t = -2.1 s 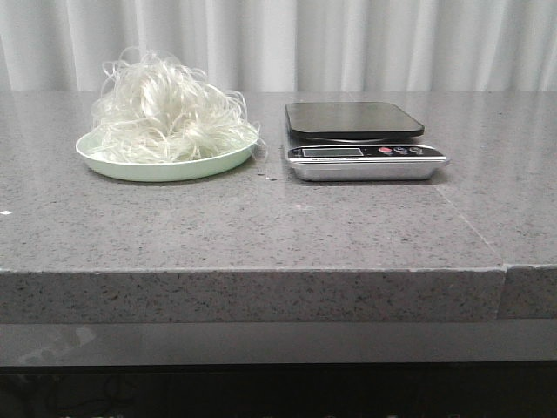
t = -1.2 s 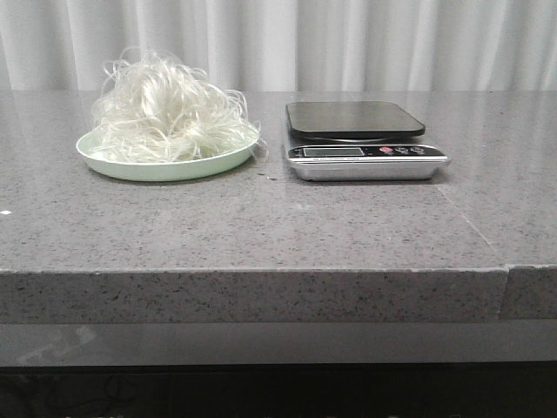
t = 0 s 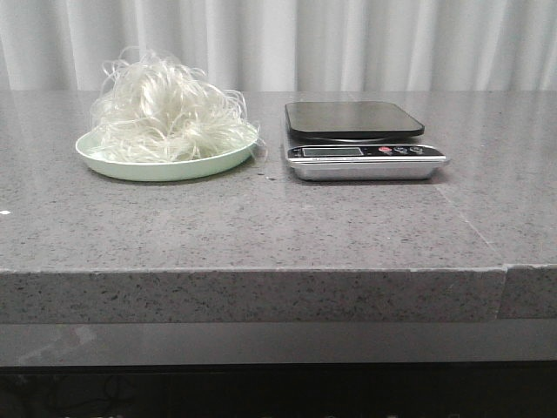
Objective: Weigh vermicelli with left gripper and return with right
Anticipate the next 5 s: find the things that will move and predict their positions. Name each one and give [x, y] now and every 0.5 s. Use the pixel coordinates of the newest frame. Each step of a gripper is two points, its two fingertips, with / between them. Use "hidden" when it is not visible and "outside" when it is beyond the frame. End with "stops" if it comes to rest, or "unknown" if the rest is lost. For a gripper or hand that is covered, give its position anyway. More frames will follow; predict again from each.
white vermicelli bundle: [168, 117] [168, 117] [168, 117] [168, 117] [170, 118] [171, 117] [150, 70] hidden [363, 56] [357, 76] [355, 80]
left gripper: outside outside outside [137, 86]/[68, 73] [170, 119]/[119, 105] [160, 118]/[146, 109] [148, 40]/[131, 33] outside outside outside outside

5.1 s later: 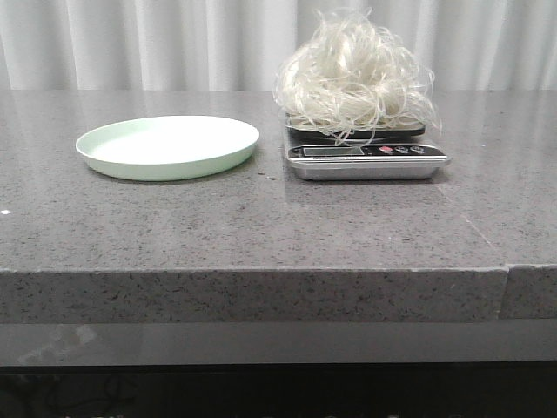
white vermicelli bundle: [355, 80] [355, 80] [355, 80] [355, 81] [353, 84] [354, 71] [251, 17] [195, 56] [157, 114] stops
right gripper: outside outside outside [333, 35]/[387, 29] [329, 67]/[377, 51] [335, 47]/[368, 34] outside outside [137, 44]/[186, 35] outside outside

